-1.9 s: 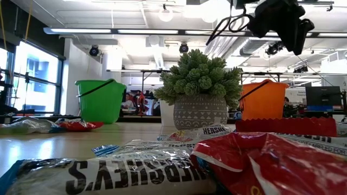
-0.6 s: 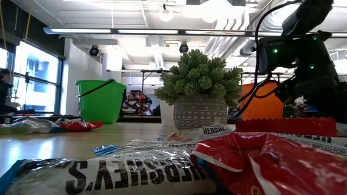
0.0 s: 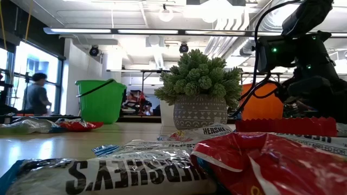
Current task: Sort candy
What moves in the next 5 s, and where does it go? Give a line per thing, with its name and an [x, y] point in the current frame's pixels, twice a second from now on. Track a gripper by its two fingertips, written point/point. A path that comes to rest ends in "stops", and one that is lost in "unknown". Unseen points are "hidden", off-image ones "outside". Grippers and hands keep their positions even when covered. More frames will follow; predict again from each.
white and teal candy bar: hidden [298, 89] [247, 57] hidden hidden hidden hidden hidden hidden hidden hidden
robot's right gripper: [343, 138]/[344, 138] [296, 92]/[296, 92] [247, 66]/[248, 66] [253, 77]/[257, 77] [279, 72]/[286, 73] [297, 68]/[308, 66] outside outside outside outside [327, 109]/[329, 109]

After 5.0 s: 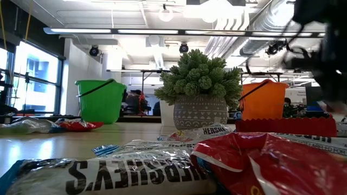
pink candy roll in clear wrapper: [332, 107] [273, 50] [273, 58] hidden hidden hidden hidden hidden hidden hidden hidden
robot's right gripper: [327, 109]/[329, 109] [273, 50]/[273, 50] [272, 62]/[272, 62] [258, 72]/[262, 72] [273, 57]/[280, 59] [307, 31]/[318, 33] outside outside outside outside outside

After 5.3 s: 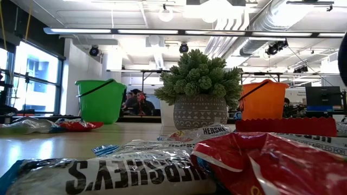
robot's right gripper: outside outside [344, 3]/[344, 3] [249, 41]/[249, 41] [253, 58]/[253, 58] [254, 55]/[259, 57] [258, 31]/[267, 34] outside/[330, 2] outside outside outside

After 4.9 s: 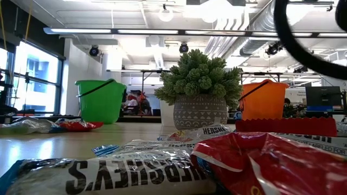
robot's right gripper: outside outside outside outside [267, 61]/[267, 61] [257, 71]/[258, 71] [259, 74]/[265, 73] [256, 72]/[262, 74] [259, 64]/[267, 66] [239, 39]/[249, 48] [239, 2]/[248, 25]

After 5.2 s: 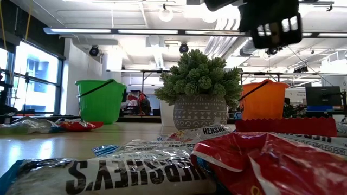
pink candy roll in clear wrapper: [183, 137] [183, 137] [181, 137] [168, 138] [143, 139] [143, 139] [143, 139] [143, 139] [140, 142] [145, 138] [184, 101]
white Hershey's bar: [203, 134] [203, 134] [201, 134] [190, 134] [171, 135] stops
red candy packet with serrated edge: [286, 128] [286, 128] [289, 129] [282, 128] [255, 127] [257, 128] [252, 133] [252, 133] [252, 133] [253, 132] [255, 131]
white Hershey's bar: [115, 175] [115, 175] [114, 175] [109, 176] [98, 178] [98, 178] [98, 178] [98, 178] [96, 180] [93, 183] [95, 184]
red and white candy packet: [274, 167] [274, 167] [274, 167] [276, 167] [279, 168] [279, 168] [279, 168] [279, 168] [281, 168] [284, 170] [286, 170]
white Hershey's bar: [157, 151] [157, 151] [157, 151] [154, 152] [146, 154] [146, 154] [146, 154] [146, 155] [141, 157] [133, 162] [136, 161]
robot's right gripper: [234, 1]/[244, 31] [231, 57]/[229, 70] [230, 104]/[222, 110] [195, 135]/[192, 138] [195, 147]/[193, 150] [203, 146]/[202, 149] [201, 115]/[199, 121] [154, 109]/[155, 117] [144, 142]/[146, 148] [150, 159]/[153, 163] [195, 141]/[195, 141]

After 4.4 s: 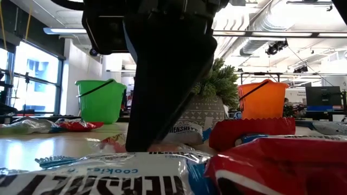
pink candy roll in clear wrapper: [138, 146] [176, 108] [215, 71] [197, 27] [197, 23] [219, 37] [252, 56] [262, 80] hidden hidden hidden
robot's right gripper: [143, 156]/[146, 161] [190, 151]/[190, 152] [215, 66]/[215, 66] [194, 20]/[194, 21] [194, 26]/[194, 26] [212, 34]/[212, 34] [259, 57]/[259, 57] [259, 83]/[259, 83] [260, 84]/[262, 84] [255, 65]/[259, 67] [270, 50]/[277, 53]

